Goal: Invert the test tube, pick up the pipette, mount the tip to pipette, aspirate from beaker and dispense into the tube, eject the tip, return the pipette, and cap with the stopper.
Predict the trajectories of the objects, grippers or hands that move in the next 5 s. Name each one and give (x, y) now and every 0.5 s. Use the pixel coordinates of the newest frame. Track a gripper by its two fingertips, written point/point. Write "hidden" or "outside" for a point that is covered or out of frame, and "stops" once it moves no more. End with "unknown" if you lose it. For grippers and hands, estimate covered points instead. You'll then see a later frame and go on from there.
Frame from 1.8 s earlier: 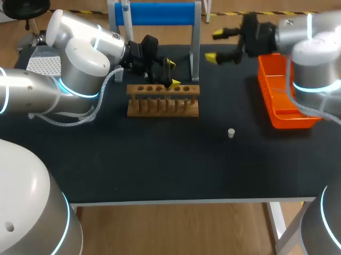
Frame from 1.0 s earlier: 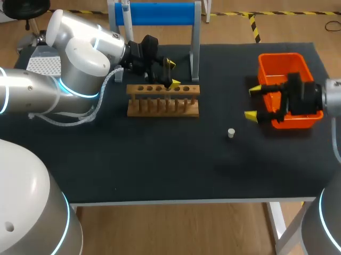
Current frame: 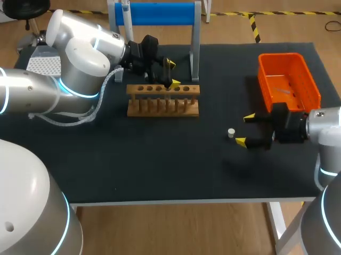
small white stopper: (231, 133) (231, 133) (231, 133) (231, 133) (231, 133) (231, 133) (231, 133) (230, 131) (227, 123) (222, 101) (218, 90)
robot's right gripper: (235, 140)/(242, 121) (229, 140)/(237, 122) (227, 139)/(234, 125) (226, 138)/(230, 128) (225, 137)/(229, 128) (226, 135)/(229, 128) (226, 134)/(229, 129) (226, 133)/(228, 130) (222, 126)/(223, 122) (218, 103)/(219, 99) (213, 90)/(213, 86)

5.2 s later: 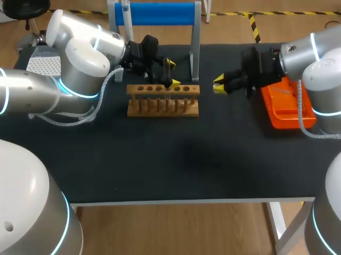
small white stopper: (217, 87) (217, 87) (212, 81) (201, 70) (190, 58) (180, 54) (172, 52) (168, 51) stops
robot's right gripper: (213, 90)/(213, 85) (213, 89)/(213, 85) (207, 83)/(207, 79) (195, 69)/(195, 65) (185, 61)/(185, 57) (176, 56)/(176, 53) (168, 54)/(168, 50) (163, 53)/(163, 50) stops

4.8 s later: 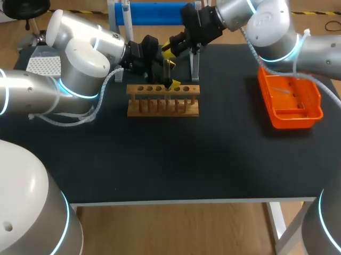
small white stopper: (166, 53) (166, 53) (167, 54) (167, 54) (167, 57) (168, 59) stops
robot's right gripper: (161, 56)/(161, 53) (161, 54)/(161, 50) (162, 57)/(161, 53) (162, 56)/(162, 53) (163, 59)/(162, 55) (164, 63)/(164, 59) (166, 67)/(166, 57) (175, 67)/(173, 48) (173, 57)/(172, 52) (166, 52)/(166, 52) (165, 54)/(165, 54)

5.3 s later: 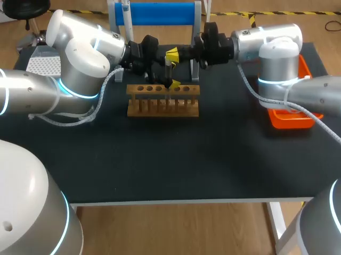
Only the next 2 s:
robot's right gripper: (164, 56)/(164, 56) (165, 58)/(165, 58) (164, 53)/(164, 53) (173, 51)/(173, 47) (196, 74)/(195, 59)

